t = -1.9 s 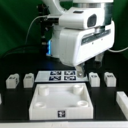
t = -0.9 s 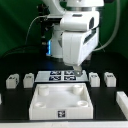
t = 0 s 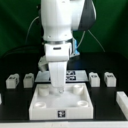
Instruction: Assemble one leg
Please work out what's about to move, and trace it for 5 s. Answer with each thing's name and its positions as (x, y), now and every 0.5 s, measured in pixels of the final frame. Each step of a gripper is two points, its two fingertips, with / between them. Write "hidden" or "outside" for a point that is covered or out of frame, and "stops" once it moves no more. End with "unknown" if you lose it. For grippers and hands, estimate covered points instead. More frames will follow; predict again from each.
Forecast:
white square tabletop: (61, 102) (60, 102) (59, 103) (61, 103) (72, 106) (94, 110) stops
gripper: (61, 92)/(61, 83) (61, 94)/(62, 86) (61, 91)/(61, 89) (61, 90)/(61, 90) (70, 93)/(70, 92) (90, 97)/(90, 96) (90, 98)/(89, 95) (91, 102)/(88, 92) (91, 102)/(88, 92) (93, 90)/(98, 82) (101, 82)/(117, 77)

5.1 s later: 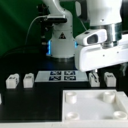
white threaded table leg: (110, 79) (110, 79) (110, 79) (110, 79) (110, 79) (110, 79) (112, 79) (112, 79) (111, 74) (110, 62) (112, 53)
gripper: (101, 82)/(119, 77) (104, 81)/(124, 77) (105, 75)/(124, 73) (106, 76)/(126, 74) (105, 79)/(123, 77) (105, 80)/(123, 78) (110, 80)/(119, 79) (110, 80)/(118, 79) (107, 72)/(116, 70) (106, 55)/(115, 54) (104, 49)/(114, 48)

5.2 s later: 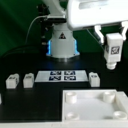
white threaded table leg: (113, 50) (118, 44) (117, 45) (118, 52) (124, 74) (126, 93) (122, 98) (122, 100) (122, 102) stops
gripper: (106, 45)/(118, 43) (109, 42)/(121, 40) (109, 42)/(121, 40) (110, 41)/(122, 40) (118, 69)/outside (118, 87)/outside (116, 90)/outside (111, 94)/(123, 92) (115, 95)/(127, 93) (107, 97)/outside (107, 97)/outside

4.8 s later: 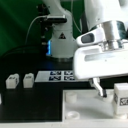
gripper: (107, 97)/outside (108, 98)/outside (110, 97)/outside (110, 97)/outside (115, 96)/(127, 94) (118, 94)/outside (122, 93)/(127, 98) (116, 90)/outside (109, 92)/outside (109, 98)/outside (116, 97)/outside

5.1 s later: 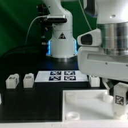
gripper: (116, 96)/outside (117, 95)/(122, 100) (116, 94)/(125, 102) (108, 95)/outside (108, 97)/outside (115, 96)/(127, 98) (121, 95)/(123, 101) (119, 94)/outside (111, 96)/outside (116, 96)/outside (116, 95)/outside

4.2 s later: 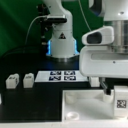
gripper: (111, 95)/outside (117, 96)/outside (117, 95)/(126, 100) (118, 93)/(126, 102) (113, 94)/outside (106, 98)/outside (114, 97)/(127, 98) (121, 94)/(127, 100) (123, 93)/(126, 101) (115, 92)/outside (106, 96)/outside

